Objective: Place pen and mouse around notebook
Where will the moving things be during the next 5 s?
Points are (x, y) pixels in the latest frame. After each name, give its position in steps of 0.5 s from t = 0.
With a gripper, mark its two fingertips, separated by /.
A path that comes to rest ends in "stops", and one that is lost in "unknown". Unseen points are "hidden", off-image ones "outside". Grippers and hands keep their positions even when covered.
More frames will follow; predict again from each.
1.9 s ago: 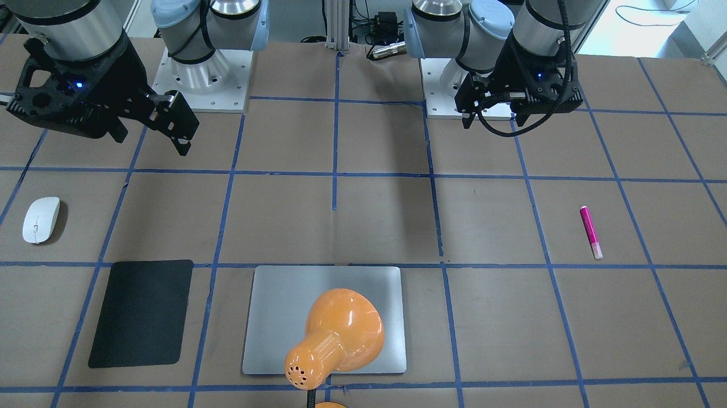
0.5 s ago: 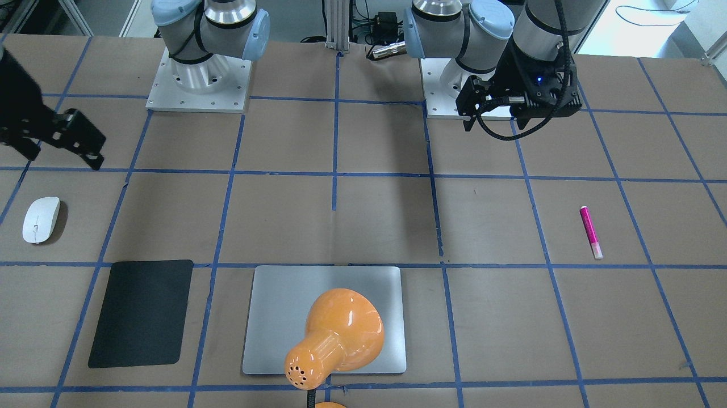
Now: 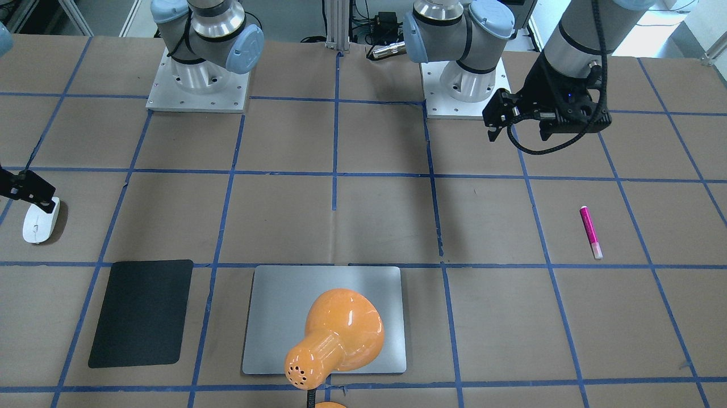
white computer mouse: (41, 220) (41, 221) (40, 222) (37, 224) (29, 231) (59, 262) (102, 297) (125, 311) (127, 310) stops
robot's left gripper: (541, 138)/(494, 138) (580, 147)/(538, 150) (608, 164)/(571, 169) (621, 179)/(586, 183) (620, 195)/(585, 197) (624, 215)/(590, 218) (616, 225)/(583, 228) (606, 229)/(578, 231) (598, 231)/(584, 232) (602, 227)/(595, 228) (606, 222)/(600, 223)
robot's right gripper: (50, 209)/outside (55, 212)/(12, 213) (68, 216)/(28, 219) (63, 217)/(36, 219) (55, 221)/(28, 222) (72, 252)/(42, 252) (133, 291)/(104, 292) (150, 301)/(122, 302) (155, 299)/(115, 300) (142, 269)/(95, 269) (181, 195)/(129, 187)

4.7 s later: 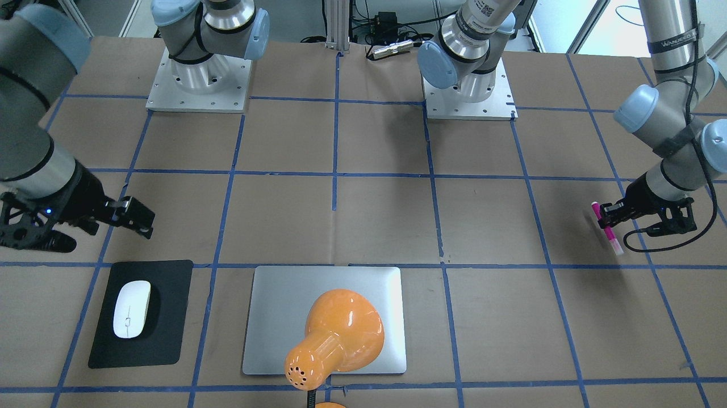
pink pen: (607, 228) (584, 230) (557, 231) (486, 230) (430, 229) (390, 228) (350, 227) (339, 230) (337, 233) stops
robot's left gripper: (606, 225)/(599, 226) (601, 222)/(595, 224) (557, 227)/(552, 230) (486, 228)/(482, 233) (419, 222)/(417, 228) (371, 223)/(370, 229) (342, 222)/(341, 228) (334, 226)/(333, 232) (333, 226)/(332, 234) (343, 215)/(329, 245) (395, 231)/(372, 259)
robot's right gripper: (150, 236)/(100, 233) (197, 161)/(143, 150) (205, 133)/(147, 122) (206, 152)/(146, 145) stops

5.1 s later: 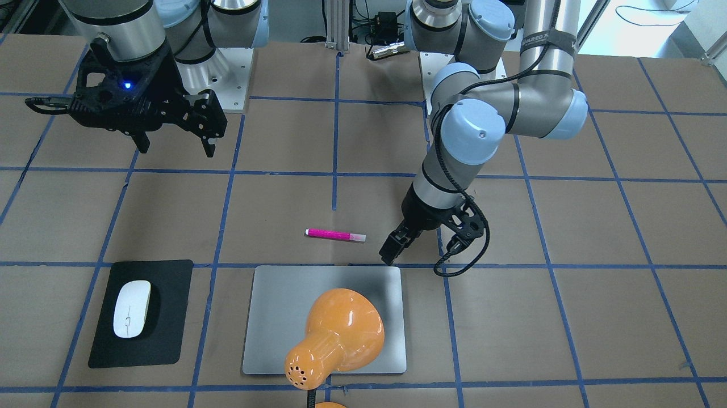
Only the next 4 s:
robot's left gripper: (411, 235)/(386, 261) (471, 232)/(436, 247) (505, 202)/(460, 205) (526, 155)/(476, 156) (531, 148)/(481, 149) stops

